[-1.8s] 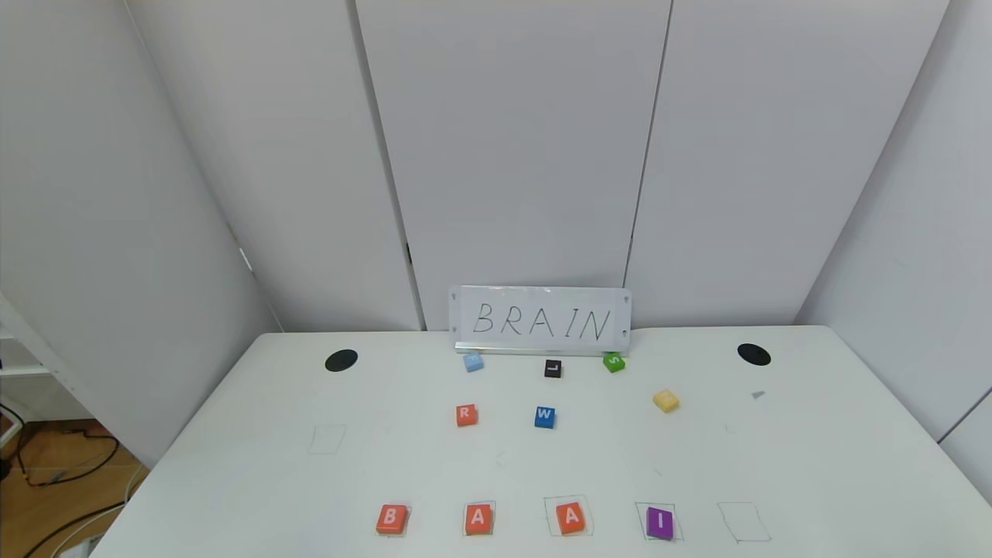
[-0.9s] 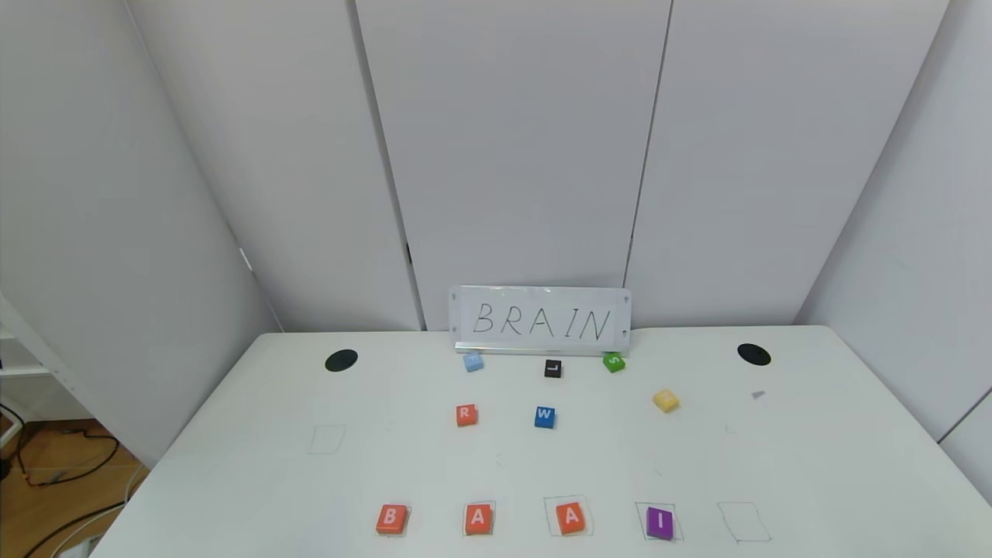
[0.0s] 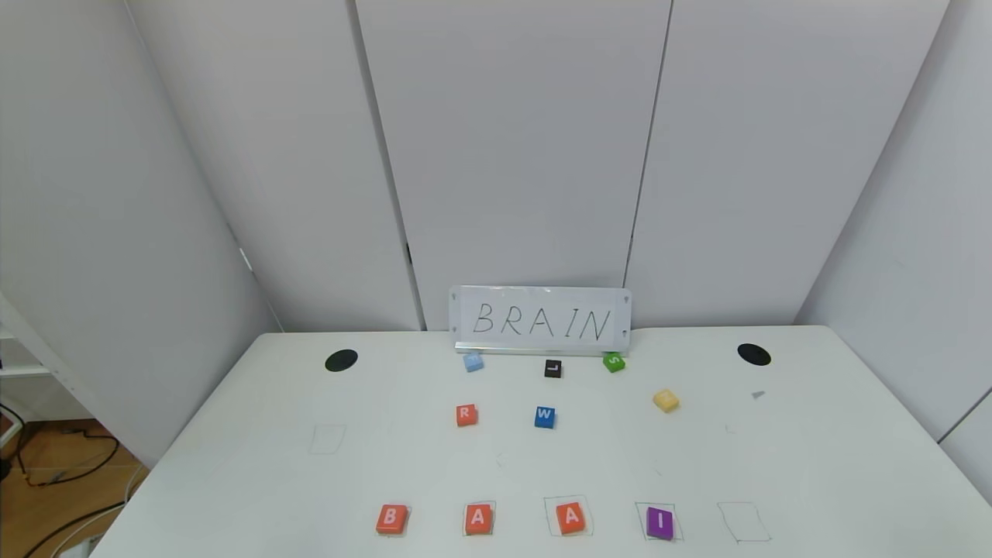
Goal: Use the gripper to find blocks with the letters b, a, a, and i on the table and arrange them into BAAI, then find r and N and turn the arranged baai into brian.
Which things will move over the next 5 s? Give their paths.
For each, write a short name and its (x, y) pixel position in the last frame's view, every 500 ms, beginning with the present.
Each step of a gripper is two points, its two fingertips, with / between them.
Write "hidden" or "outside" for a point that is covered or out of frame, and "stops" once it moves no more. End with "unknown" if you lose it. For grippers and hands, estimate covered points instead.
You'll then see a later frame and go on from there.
robot's left gripper: outside outside outside/(5, 298) (64, 244)/(185, 242) (199, 299)/(293, 300) (242, 330)/(325, 331) (269, 346)/(348, 350) (316, 374)/(393, 381) (381, 433)/(463, 446) (428, 471)/(509, 488) (440, 493)/(515, 504)
robot's right gripper: outside outside outside (942, 258)/outside (838, 292)/(927, 300) (775, 337)/(853, 343) (763, 347)/(839, 352) (765, 345)/(842, 350) stops

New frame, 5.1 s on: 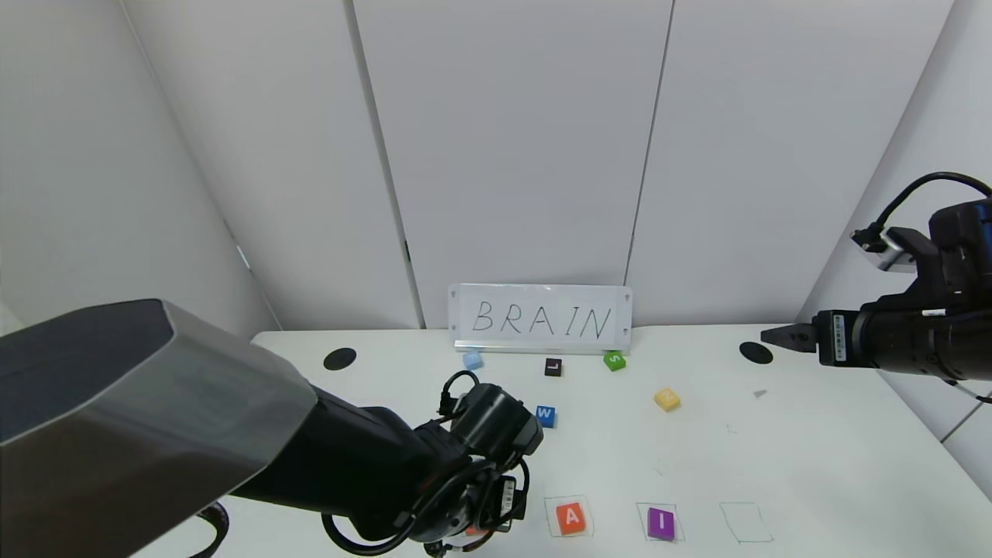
red letter A block: (479, 519) hidden hidden hidden hidden hidden hidden hidden (324, 431) (308, 448) (318, 442)
robot's left gripper: (438, 494)/(513, 505) (439, 504)/(512, 511) (439, 509)/(511, 515) (448, 514)/(502, 517) (462, 519)/(482, 520) (463, 510)/(484, 511) (429, 462)/(450, 462) (344, 420)/(365, 418) (313, 431)/(333, 429) (294, 452)/(314, 449) (306, 444)/(325, 442)

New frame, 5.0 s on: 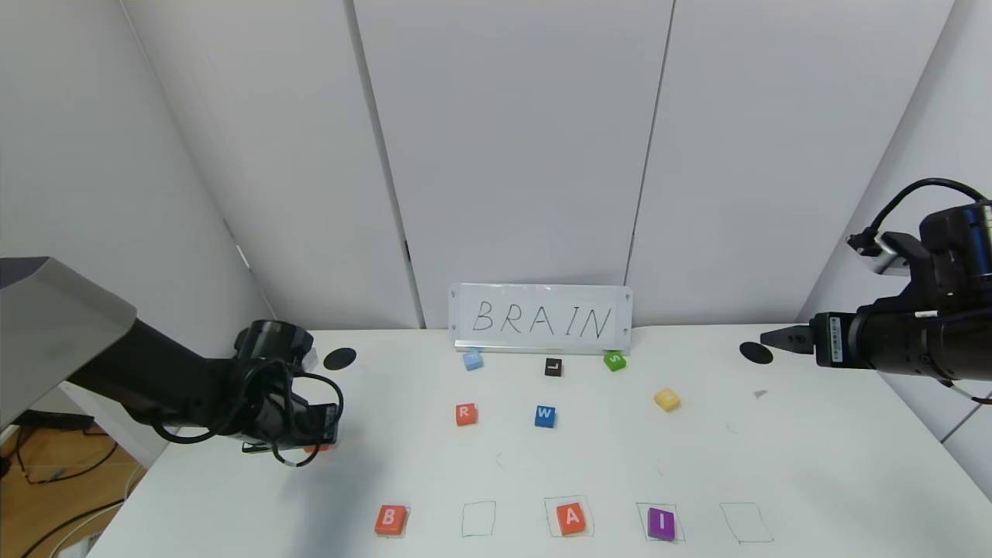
robot's left gripper: (306, 444)/(325, 442) (308, 446)/(327, 444) (310, 446)/(329, 443) (295, 445)/(342, 439) (289, 432)/(348, 426) (292, 405)/(361, 401) (364, 375)/(434, 368) (402, 385)/(466, 377) (423, 406)/(484, 399) (429, 417)/(489, 412) (430, 419)/(490, 414)

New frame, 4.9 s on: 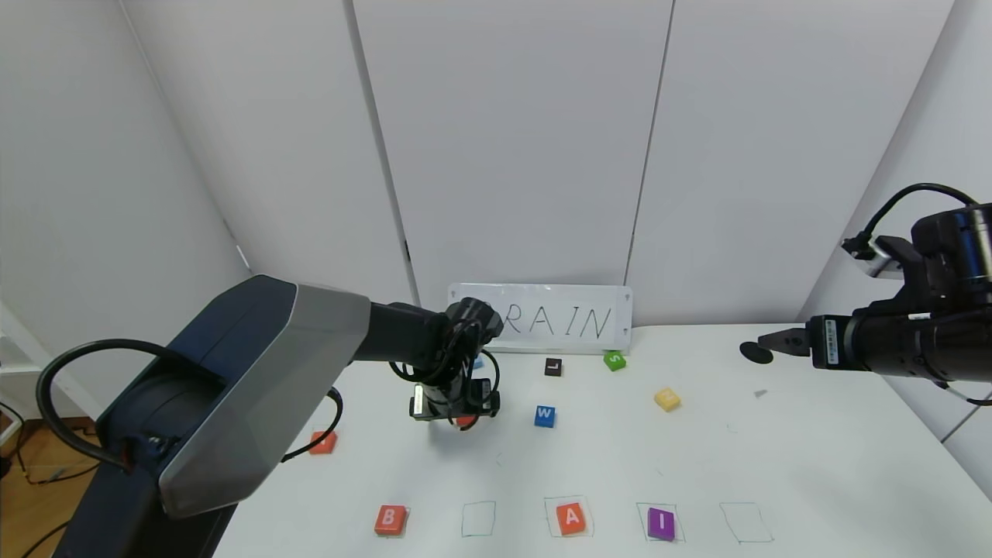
robot's left gripper: (430, 419)/(489, 414) (439, 420)/(481, 416) (452, 418)/(468, 417) (451, 415)/(467, 414) (446, 421)/(464, 420) (447, 464)/(467, 464) (456, 504)/(476, 506) (459, 515)/(479, 516) (467, 523)/(487, 525) stops

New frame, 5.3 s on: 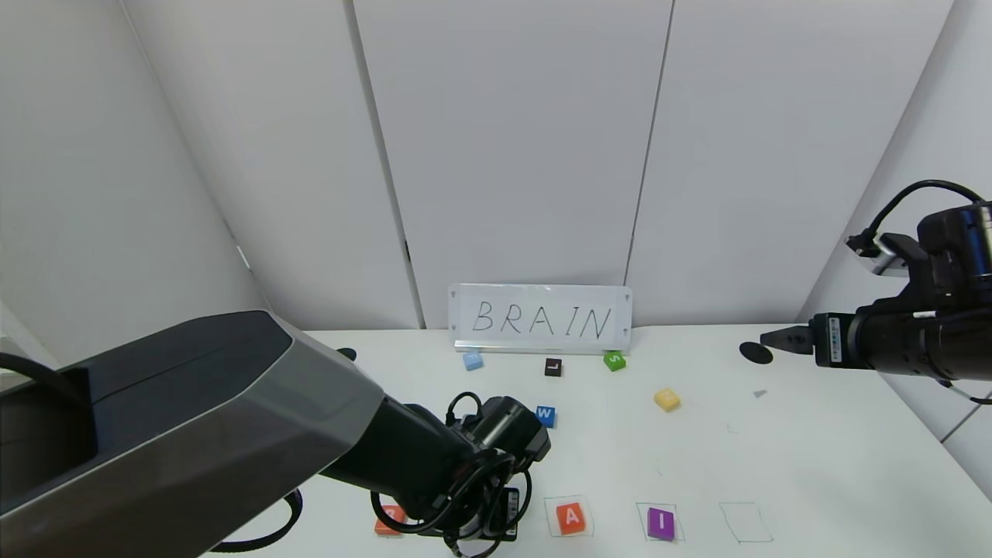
robot's left gripper: (466, 524)/(487, 525) (455, 525)/(497, 528) (445, 519)/(507, 523) (441, 502)/(513, 505) (429, 461)/(504, 467) (415, 409)/(492, 415) (389, 372)/(465, 374) (373, 356)/(451, 357) stops
robot's right gripper: (770, 345)/(847, 351) (770, 345)/(847, 351) (770, 344)/(848, 351) (772, 343)/(849, 349) (771, 344)/(848, 350) (765, 350)/(842, 355) (740, 350)/(814, 366) (714, 345)/(790, 376) (675, 324)/(743, 368) (649, 365)/(709, 409) (652, 386)/(710, 429)

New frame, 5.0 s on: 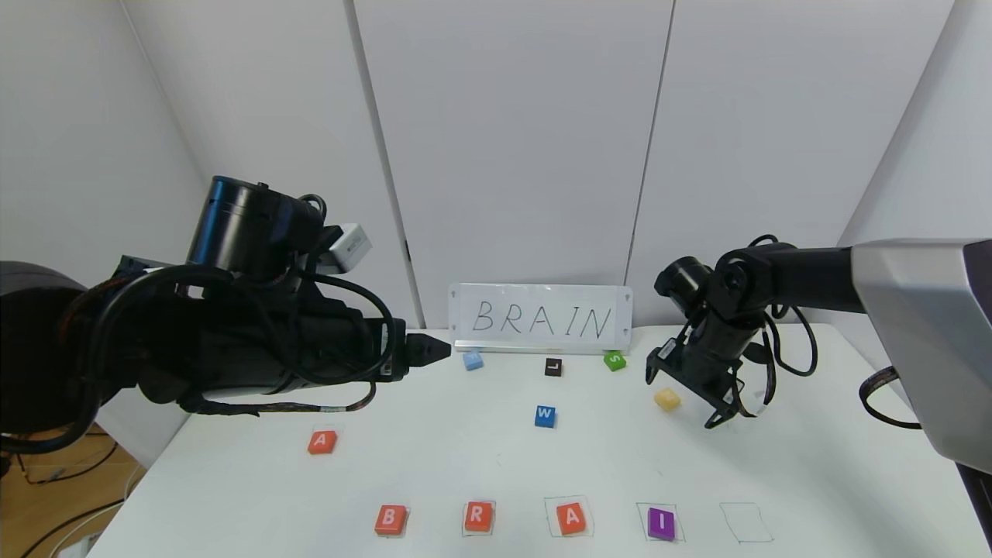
robot's right gripper: (652, 386)/(710, 429) (655, 393)/(712, 433) (654, 389)/(709, 428) (652, 391)/(706, 430) (652, 392)/(707, 430) (653, 394)/(708, 432) (655, 395)/(709, 433) (656, 396)/(711, 434) (669, 406)/(695, 424) (674, 409)/(689, 420) (678, 405)/(695, 415)

